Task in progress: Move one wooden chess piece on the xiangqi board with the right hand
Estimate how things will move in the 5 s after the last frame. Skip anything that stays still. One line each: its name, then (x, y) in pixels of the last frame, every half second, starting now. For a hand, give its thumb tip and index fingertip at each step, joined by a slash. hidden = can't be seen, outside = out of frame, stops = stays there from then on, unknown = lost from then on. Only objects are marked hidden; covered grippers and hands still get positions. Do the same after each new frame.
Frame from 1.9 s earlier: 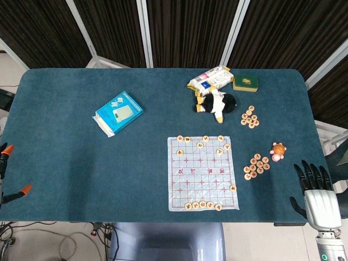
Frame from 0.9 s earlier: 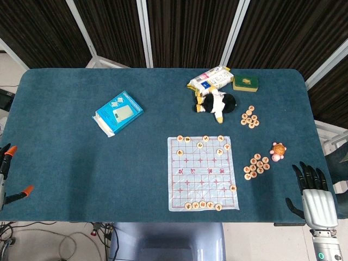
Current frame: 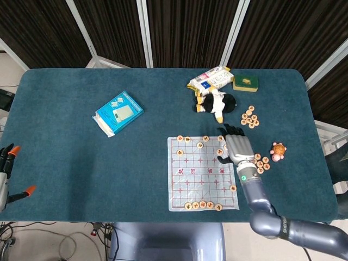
round wooden chess piece with red character: (180, 138) (180, 138) (180, 138) (180, 138) (180, 138) (180, 138) (180, 138) (179, 138) (178, 138) (179, 133) (196, 129)
left robot hand: (35, 186)/(20, 146) (32, 185)/(16, 145) (31, 183)/(14, 144) stops
right robot hand: (219, 157)/(218, 129) (191, 146)/(192, 123) (181, 145)/(182, 124) (179, 144)/(181, 128) (178, 143)/(180, 131) (179, 142)/(181, 133) (179, 142)/(181, 134) (179, 142)/(181, 134) (178, 142)/(180, 134) (179, 137)/(181, 129) (196, 133)/(198, 126)

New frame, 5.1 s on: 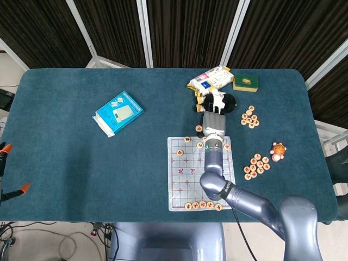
round wooden chess piece with red character: (198, 128) (204, 133) (207, 134) (208, 135) stops
right robot hand: (198, 133)/(201, 125) (204, 136)/(207, 129) (207, 138)/(209, 130) (207, 140)/(210, 132) (206, 141)/(208, 133) (205, 141)/(207, 133) (205, 141)/(208, 133) (206, 141)/(208, 134) (205, 142)/(208, 134) (205, 141)/(208, 132) (204, 137)/(207, 125)

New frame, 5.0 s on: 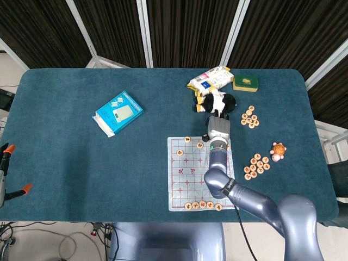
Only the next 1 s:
right robot hand: (204, 137)/(207, 125) (207, 148)/(207, 125) (252, 178)/(249, 144)

